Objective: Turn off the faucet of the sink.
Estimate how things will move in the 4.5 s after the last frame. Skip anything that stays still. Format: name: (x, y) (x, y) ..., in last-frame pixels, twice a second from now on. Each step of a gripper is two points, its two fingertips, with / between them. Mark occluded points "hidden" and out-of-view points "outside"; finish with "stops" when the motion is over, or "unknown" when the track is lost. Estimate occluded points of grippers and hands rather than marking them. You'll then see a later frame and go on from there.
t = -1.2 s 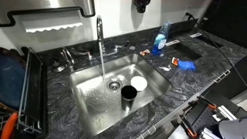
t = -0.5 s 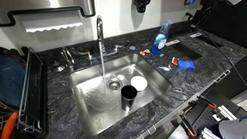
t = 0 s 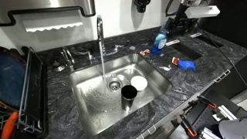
black robot gripper: (167, 36)/(181, 37) (159, 35)/(174, 39) (150, 34)/(167, 42) (141, 39)/(153, 47) (136, 39)/(142, 45) (133, 42)/(136, 44) (131, 43)/(133, 45) (129, 43)/(132, 44) (128, 41)/(131, 42) (127, 39)/(130, 40)

